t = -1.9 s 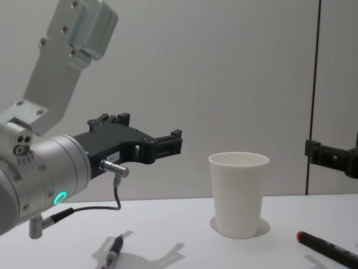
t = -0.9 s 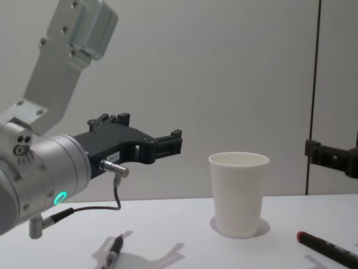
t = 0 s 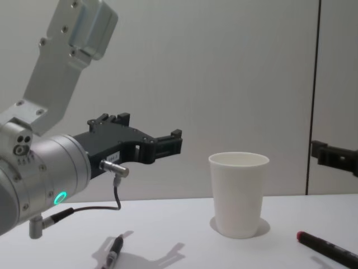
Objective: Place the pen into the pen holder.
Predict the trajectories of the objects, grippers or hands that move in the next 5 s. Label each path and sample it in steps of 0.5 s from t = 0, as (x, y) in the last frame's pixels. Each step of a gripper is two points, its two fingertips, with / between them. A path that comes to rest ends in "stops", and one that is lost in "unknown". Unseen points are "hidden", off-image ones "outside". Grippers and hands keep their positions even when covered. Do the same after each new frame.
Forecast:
right gripper: (317, 148)/(357, 140) (337, 154)/(357, 146) (352, 163)/(357, 156) outside (357, 211)/(357, 203) (350, 226)/(357, 218) (344, 233)/(357, 225) (337, 239)/(357, 230) (332, 243)/(357, 234) (329, 249)/(357, 239) (323, 256)/(357, 244)

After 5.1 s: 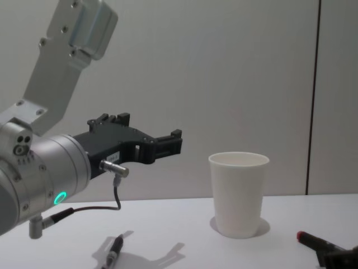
black marker with red ends: (337, 254) (337, 254) (337, 254) (337, 254) (337, 254) (339, 252) (342, 248) (337, 226) (327, 185) (315, 144) (299, 119)
right gripper: (322, 257)/(357, 245) (321, 258)/(357, 246) (320, 259)/(357, 246) (323, 259)/(357, 247) (328, 258)/(356, 247) (332, 255)/(354, 245) (337, 250)/(351, 243) (332, 226)/(344, 220) (321, 183)/(334, 177) (307, 141)/(321, 134) (289, 114)/(303, 107)

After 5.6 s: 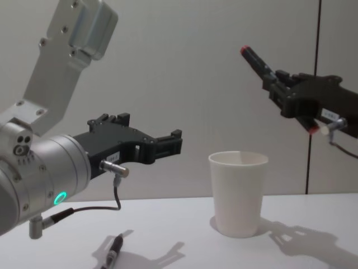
black marker with red ends: (279, 90) (256, 99) (236, 106) (224, 112) (217, 122) (219, 143) (242, 177) stops
right gripper: (268, 82)/(281, 76) (246, 92)/(258, 85) (226, 99)/(238, 93) (215, 106)/(226, 99) (209, 114)/(220, 106) (203, 123)/(217, 111) (192, 122)/(223, 108) (193, 119)/(231, 101) (207, 106)/(247, 91) (230, 106)/(272, 91) (248, 109)/(293, 95)

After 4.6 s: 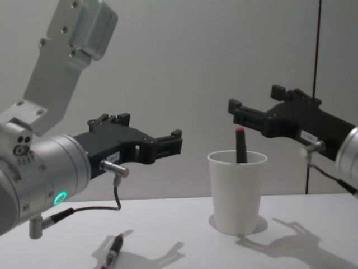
left gripper: (124, 117)/(177, 134) (124, 117)/(177, 134) (124, 117)/(177, 134) (124, 117)/(176, 134) (120, 119)/(173, 135) (117, 120)/(170, 135) (108, 124)/(161, 139) (94, 138)/(150, 152) (83, 155)/(140, 170) (77, 177)/(135, 192) (78, 201)/(137, 218)
right gripper: (234, 105)/(277, 91) (251, 110)/(296, 97) (269, 120)/(316, 109) (296, 136)/(346, 127) (302, 140)/(350, 131) (308, 144)/(355, 136) (311, 147)/(357, 138) stops

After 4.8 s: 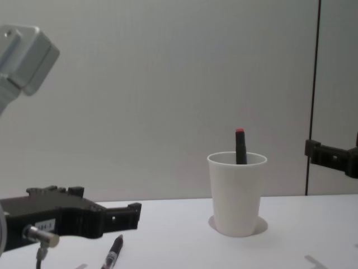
ballpoint pen with black grip: (110, 261) (110, 261) (110, 261) (110, 261) (110, 261) (110, 261) (110, 261) (110, 261) (115, 262) (120, 262) (122, 263)
left gripper: (77, 192)/(135, 208) (81, 216)/(139, 234) (84, 232)/(141, 251) (81, 242)/(139, 260) (74, 249)/(133, 267) (73, 254)/(133, 268) (78, 259)/(134, 268) (88, 266)/(125, 268) (95, 267)/(122, 268) (102, 268)/(118, 268) (106, 268)/(115, 268)

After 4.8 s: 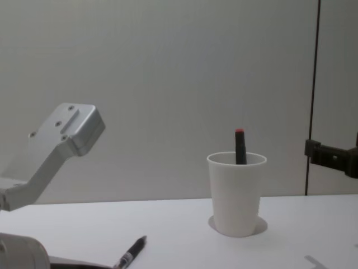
ballpoint pen with black grip: (123, 263) (122, 262) (116, 239) (113, 191) (131, 144) (173, 113) (220, 97) (257, 99) (270, 101) (277, 102) (282, 103)
left gripper: (106, 268)/(116, 268) (105, 268)/(115, 268) (100, 246)/(110, 248) (98, 198)/(109, 201) (113, 152)/(125, 155) (153, 123)/(165, 125) (196, 109)/(210, 111) (229, 112)/(243, 114) (241, 114)/(255, 117) (248, 115)/(262, 118) (252, 116)/(266, 119)

